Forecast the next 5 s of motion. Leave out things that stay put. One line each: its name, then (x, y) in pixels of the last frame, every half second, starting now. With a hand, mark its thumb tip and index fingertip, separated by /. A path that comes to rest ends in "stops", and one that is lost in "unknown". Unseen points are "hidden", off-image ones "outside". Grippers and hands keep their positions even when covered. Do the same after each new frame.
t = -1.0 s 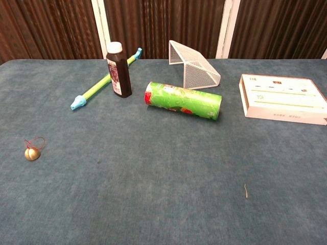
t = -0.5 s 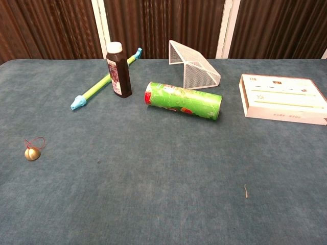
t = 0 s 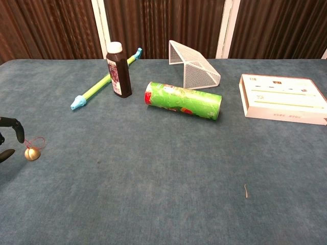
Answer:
small golden bell with red string: (32, 153) (32, 153) (32, 153) (32, 153) (33, 154) (33, 154) (33, 154) (32, 150) (25, 145) (26, 139) (28, 144)
left robot hand: (14, 151)/(22, 141) (21, 150)/(27, 142) (23, 151)/(26, 145) (26, 151)/(28, 147) (27, 151)/(29, 148) (28, 152)/(30, 148) (28, 152)/(29, 148) (27, 148)/(27, 144) (19, 142)/(19, 139) (21, 137)/(20, 134) (23, 142)/(23, 139)

